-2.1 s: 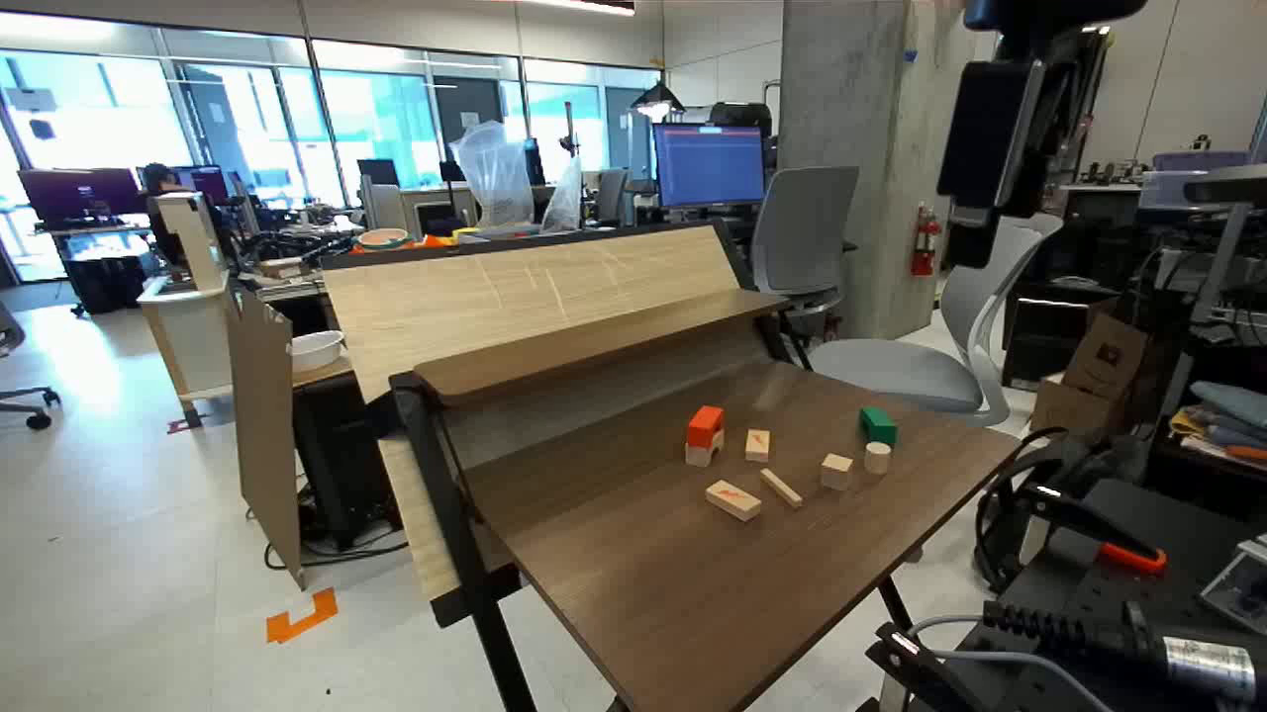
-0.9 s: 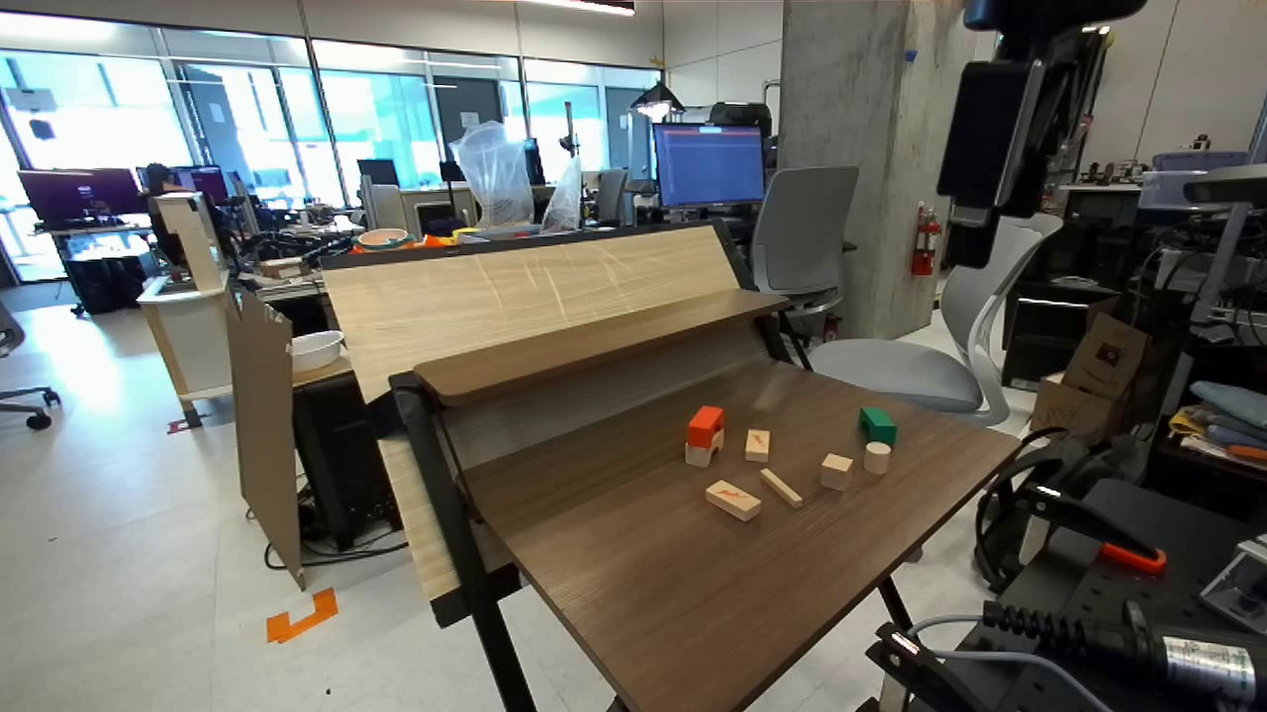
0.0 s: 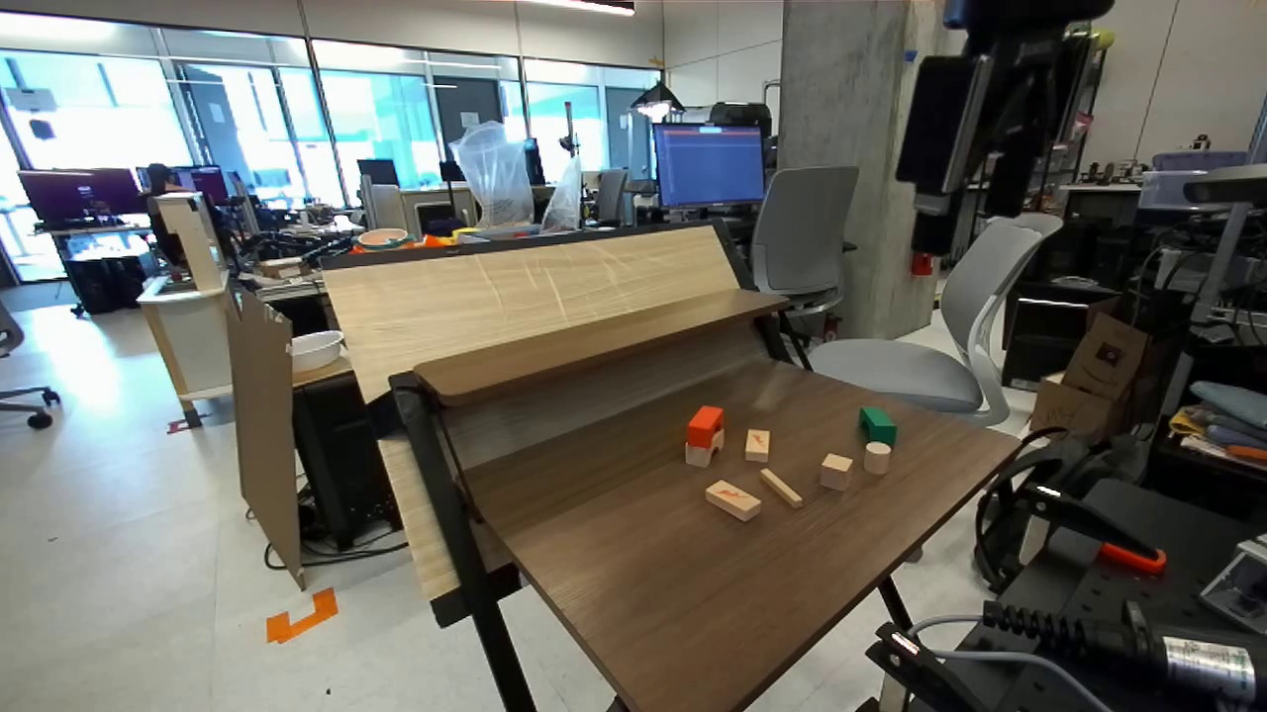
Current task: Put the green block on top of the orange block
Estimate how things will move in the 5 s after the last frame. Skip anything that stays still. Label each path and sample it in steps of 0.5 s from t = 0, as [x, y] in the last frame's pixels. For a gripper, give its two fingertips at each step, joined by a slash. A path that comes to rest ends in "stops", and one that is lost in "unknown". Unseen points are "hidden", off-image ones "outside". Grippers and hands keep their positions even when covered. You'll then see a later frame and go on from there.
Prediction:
gripper: [996, 212]/[929, 247] [920, 227]/[836, 238] [920, 277]/[843, 291] [908, 286]/[833, 300] [905, 311]/[829, 323] [908, 350]/[837, 361] [920, 382]/[851, 394] [926, 391]/[859, 408] [923, 393]/[857, 409] [917, 406]/[849, 417] [900, 416]/[836, 424]

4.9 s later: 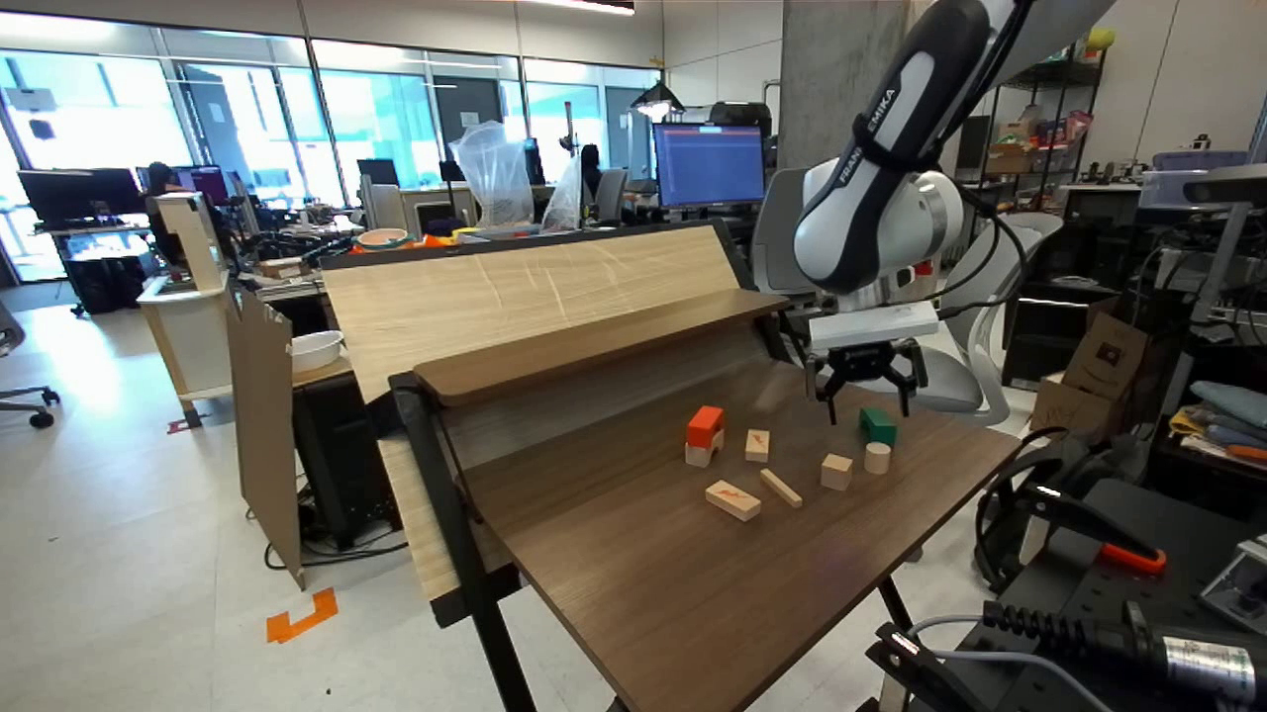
green block: [877, 427] [868, 426] [876, 422] [871, 407] [821, 385] [775, 372] [750, 373] [730, 377] [717, 394] [708, 400] [705, 402]
gripper: [903, 413]/[837, 421] [884, 423]/[838, 428] [884, 421]/[858, 424] [891, 409]/[864, 412] [843, 392]/[816, 392] [793, 380]/[768, 378] [765, 379]/[740, 375] [749, 385]/[725, 379] [739, 404]/[717, 397] [729, 407]/[707, 399] [725, 408]/[703, 400]

